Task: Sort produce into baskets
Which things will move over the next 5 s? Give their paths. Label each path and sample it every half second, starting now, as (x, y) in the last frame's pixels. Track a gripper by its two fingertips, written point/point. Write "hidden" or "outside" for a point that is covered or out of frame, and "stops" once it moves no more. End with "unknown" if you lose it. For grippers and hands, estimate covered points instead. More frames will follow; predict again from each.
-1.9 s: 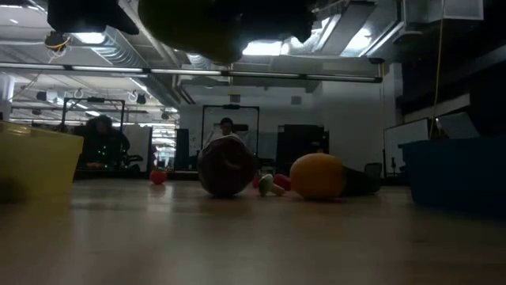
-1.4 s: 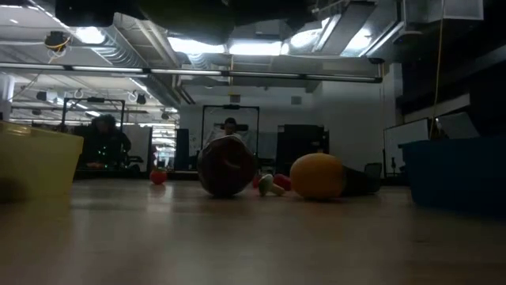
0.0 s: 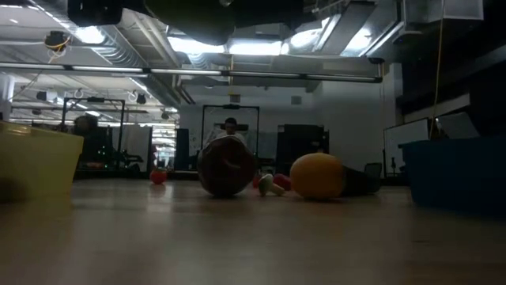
green pepper: (191, 6) (111, 44) (32, 75) (19, 99) (13, 112) (2, 135) hidden hidden hidden hidden hidden
robot's left gripper: (159, 12)/outside (91, 46)/(93, 4) (17, 66)/(16, 47) (7, 91)/(3, 81) outside outside (10, 64)/(12, 34) (133, 46)/(143, 7) (146, 115)/(169, 110) (161, 155)/(184, 154) (154, 168)/(178, 170)
robot's right gripper: outside/(214, 17) (230, 16)/(239, 45) (246, 33)/(252, 56) (246, 33)/(252, 56) (246, 33)/(252, 56) (246, 33)/(251, 56) (295, 6)/(290, 24) (332, 35)/(326, 42) (321, 73)/(320, 82) (315, 90)/(315, 97) (314, 95)/(315, 100)

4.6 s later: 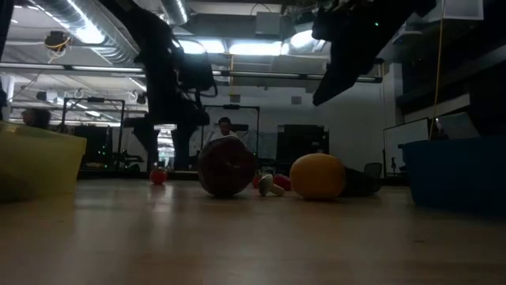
small red strawberry: (158, 176) (158, 176) (158, 176) (158, 176) (171, 172) (201, 150) (241, 99) (277, 48) (281, 40) (283, 33) (283, 32)
robot's left gripper: (158, 162)/(181, 163) (154, 168)/(178, 170) (141, 179)/(166, 182) (151, 181)/(171, 182) (159, 182)/(169, 182) (203, 157)/(212, 148) (257, 106)/(262, 88) (283, 54)/(284, 32) (288, 46)/(289, 24) (290, 37)/(290, 14) (290, 37)/(290, 14)
robot's right gripper: (315, 93)/(315, 99) (315, 95)/(315, 100) (315, 95)/(315, 101) (314, 95)/(315, 100) (314, 95)/(315, 100) (303, 84)/(303, 90) (283, 45)/(280, 53) (280, 30)/(280, 38) (279, 27)/(278, 33) (277, 22)/(277, 30) (276, 22)/(276, 27)

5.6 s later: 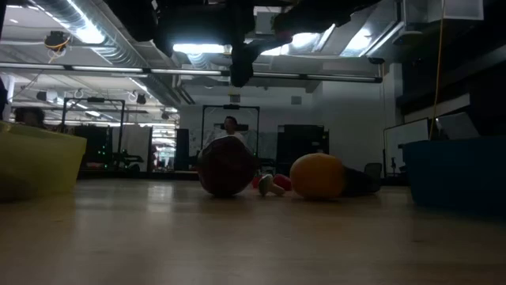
small red strawberry: (284, 32) (338, 53) (466, 93) (466, 93) (466, 93) hidden hidden hidden hidden hidden hidden
small red strawberry: (259, 181) (259, 181) (259, 181) (259, 181) (259, 181) (259, 181) (259, 181) (259, 181) (258, 181) (258, 179) (262, 165)
robot's left gripper: (291, 37)/(290, 3) (284, 64)/(284, 29) (283, 68)/(284, 34) (283, 76)/(288, 47) (280, 84)/(288, 61) (256, 114)/(269, 101) (249, 149)/(264, 141) (248, 167)/(264, 159) (251, 182)/(267, 175) (258, 186)/(271, 182) (267, 172)/(276, 167)
robot's right gripper: (276, 20)/(275, 25) (334, 51)/(326, 56) (485, 94)/(458, 102) (490, 94)/(462, 103) (484, 95)/(447, 105) (491, 93)/(441, 106) (485, 90)/(437, 104) (464, 75)/(419, 94) (439, 51)/(397, 77) (439, 52)/(398, 78) (408, 64)/(380, 79)

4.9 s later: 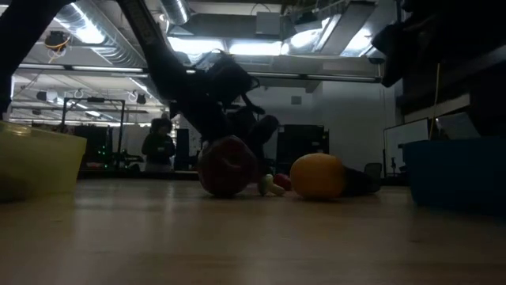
small red strawberry: (258, 176) (280, 122) (299, 72) (308, 38) (311, 20) (311, 12) (311, 11) (330, 30) (369, 59) (448, 93) (449, 95)
robot's left gripper: (263, 182)/(272, 178) (283, 129)/(290, 117) (305, 82)/(308, 64) (316, 40)/(316, 18) (320, 18)/outside (320, 17)/outside (320, 17)/outside (319, 38)/outside (316, 53)/(316, 14) stops
robot's right gripper: (419, 60)/(386, 79) (364, 65)/(353, 69) (328, 23)/(320, 30) (321, 14)/(314, 19) (317, 8)/(310, 12) (316, 9)/(312, 11) (315, 8)/(312, 10) (320, 11)/(315, 13) (377, 61)/(364, 65) (471, 89)/(448, 98) (471, 89)/(448, 98)

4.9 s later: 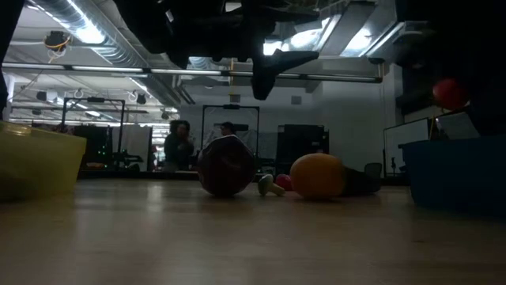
small red strawberry: (449, 93) (451, 102) (451, 108) hidden hidden hidden hidden hidden hidden hidden hidden
small white mushroom: (270, 186) (270, 186) (270, 186) (270, 186) (270, 186) (270, 186) (270, 186) (270, 186) (270, 186) (270, 186) (226, 158)
dark red apple: (227, 166) (227, 166) (227, 166) (227, 166) (227, 166) (220, 166) (211, 166) (202, 165) stops
robot's left gripper: (317, 51)/(315, 14) (304, 88)/(303, 57) (299, 101)/(301, 76) (296, 105)/(298, 82) (281, 107)/(286, 92) (277, 131)/(284, 122) (271, 170)/(280, 165) (248, 181)/(255, 178) (265, 184)/(273, 184) (262, 191)/(267, 192) (271, 174)/(273, 174)
robot's right gripper: (471, 89)/(448, 98) (470, 89)/(448, 98) (489, 125)/(465, 130) (497, 137)/(465, 141) (497, 137)/(451, 142) (493, 121)/(449, 129) (458, 52)/(419, 77) (451, 38)/(414, 66) (451, 38)/(413, 66) (449, 37)/(412, 65) (447, 35)/(410, 64)

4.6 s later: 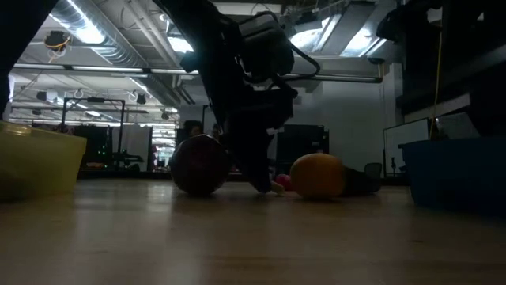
small white mushroom: (270, 186) (215, 151) (160, 116) (116, 89) hidden hidden hidden hidden hidden hidden hidden
robot's left gripper: (263, 190)/(266, 191) (266, 164)/(268, 164) (180, 108)/(177, 106) (93, 96)/(83, 94) outside (17, 122)/outside (53, 106)/(17, 102) (153, 78)/(140, 66) (160, 81)/(148, 70) (160, 81)/(148, 70) (164, 79)/(152, 67)
robot's right gripper: (449, 37)/(412, 65) (443, 33)/(407, 63) (437, 29)/(402, 60) (435, 27)/(400, 59) (434, 27)/(400, 59) (414, 22)/(386, 54) (338, 36)/(349, 59) (308, 103)/(325, 117) (300, 149)/(321, 156) (296, 168)/(317, 171) (301, 167)/(317, 170)

